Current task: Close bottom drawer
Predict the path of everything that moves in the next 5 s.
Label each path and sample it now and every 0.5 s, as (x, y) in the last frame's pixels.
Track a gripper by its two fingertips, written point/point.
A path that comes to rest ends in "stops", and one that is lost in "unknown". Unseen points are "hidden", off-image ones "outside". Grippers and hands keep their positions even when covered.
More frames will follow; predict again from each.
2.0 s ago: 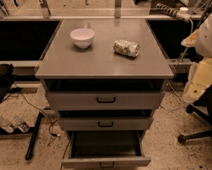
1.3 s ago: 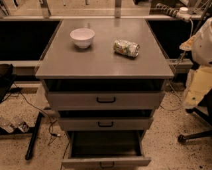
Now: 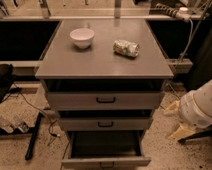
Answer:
white gripper with yellow fingers: (164, 114)/(167, 138) (167, 118)/(169, 127) (155, 126)/(157, 129) (146, 134)/(147, 137) (139, 143)/(140, 146) (136, 151)/(136, 154) (133, 159)/(133, 162) (131, 162)/(131, 164) (130, 159)/(130, 162) (129, 157)/(129, 160) (128, 157)/(128, 160)

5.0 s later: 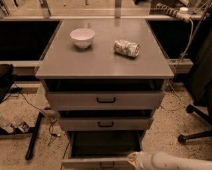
gray drawer with black handle: (106, 149) (106, 149) (106, 149) (106, 149) (106, 149) (106, 149) (106, 149) (106, 142) (106, 133) stops
white gripper with yellow fingers: (128, 157)/(128, 160) (127, 160)/(127, 162) (127, 163)/(126, 166) (126, 164)/(125, 167) (126, 165)/(125, 167) (126, 164)/(125, 168) (126, 162)/(124, 169) (125, 155)/(122, 168) (121, 148)/(119, 162) (118, 145)/(118, 148) (119, 142)/(118, 145)

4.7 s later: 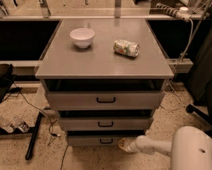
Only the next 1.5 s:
white gripper with yellow fingers: (119, 142)/(118, 145) (119, 142)/(119, 145) (119, 141)/(118, 149) (119, 139)/(118, 153)

